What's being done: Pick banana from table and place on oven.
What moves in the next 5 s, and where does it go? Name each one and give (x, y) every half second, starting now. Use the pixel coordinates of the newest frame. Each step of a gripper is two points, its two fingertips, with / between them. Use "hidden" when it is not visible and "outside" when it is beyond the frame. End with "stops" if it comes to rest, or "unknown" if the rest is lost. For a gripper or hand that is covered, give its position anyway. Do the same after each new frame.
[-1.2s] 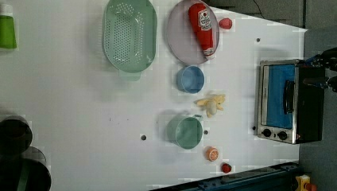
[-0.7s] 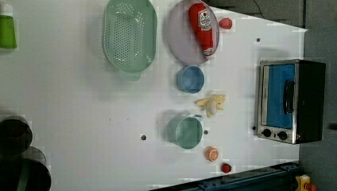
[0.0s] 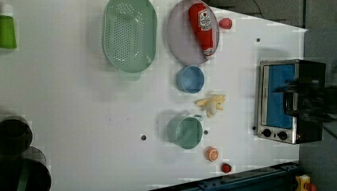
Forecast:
peeled toy banana: (212, 104) (212, 104) (212, 104) (212, 104) (213, 99) (230, 92) (281, 83) (323, 80) (330, 100) (326, 104) (321, 103)
black robot gripper: (273, 91)/(285, 112) (244, 89)/(256, 109) (218, 90)/(230, 107) (206, 99)/(215, 110) (203, 100)/(209, 106) (222, 94)/(226, 99) (273, 84)/(278, 91) (317, 80)/(320, 87) (326, 100)/(328, 106) (318, 104)/(323, 111) (318, 97)/(324, 110)

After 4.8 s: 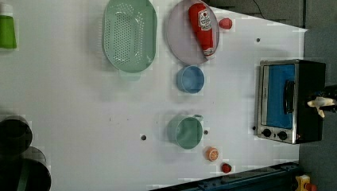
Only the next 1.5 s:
black robot gripper: (309, 97)/(318, 108) (331, 97)/(334, 113) (322, 86)/(332, 106) (311, 75)/(328, 98)

